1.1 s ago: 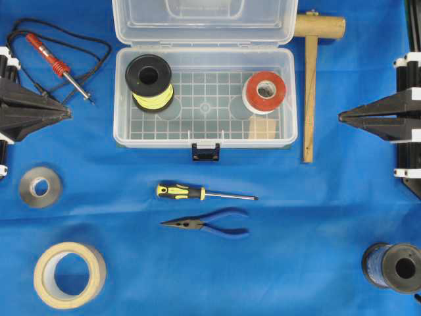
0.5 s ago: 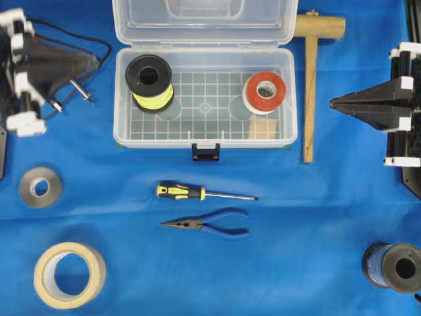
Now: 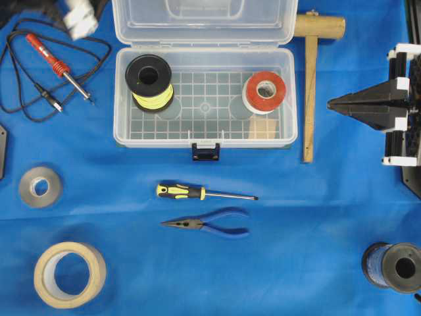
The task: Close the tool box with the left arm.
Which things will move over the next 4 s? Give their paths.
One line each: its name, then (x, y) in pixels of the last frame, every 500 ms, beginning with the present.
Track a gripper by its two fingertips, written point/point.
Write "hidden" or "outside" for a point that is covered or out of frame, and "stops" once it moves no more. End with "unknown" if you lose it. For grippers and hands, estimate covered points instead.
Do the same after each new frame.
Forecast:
clear plastic tool box lid: (205, 8) (205, 8) (205, 8) (205, 5) (207, 32) (210, 74) (206, 83) stops
robot's left gripper: outside outside outside outside outside/(178, 31) (168, 92)/(171, 143) (158, 107)/(158, 161) (101, 86)/(96, 145) (60, 103)/(52, 156)
robot's right gripper: (354, 90)/(354, 82) (351, 91)/(351, 83) (347, 93)/(347, 85) (346, 94)/(346, 85) (346, 94)/(346, 85) (345, 94)/(345, 86) (346, 94)/(346, 86) (357, 89)/(357, 80) (360, 87)/(360, 79)

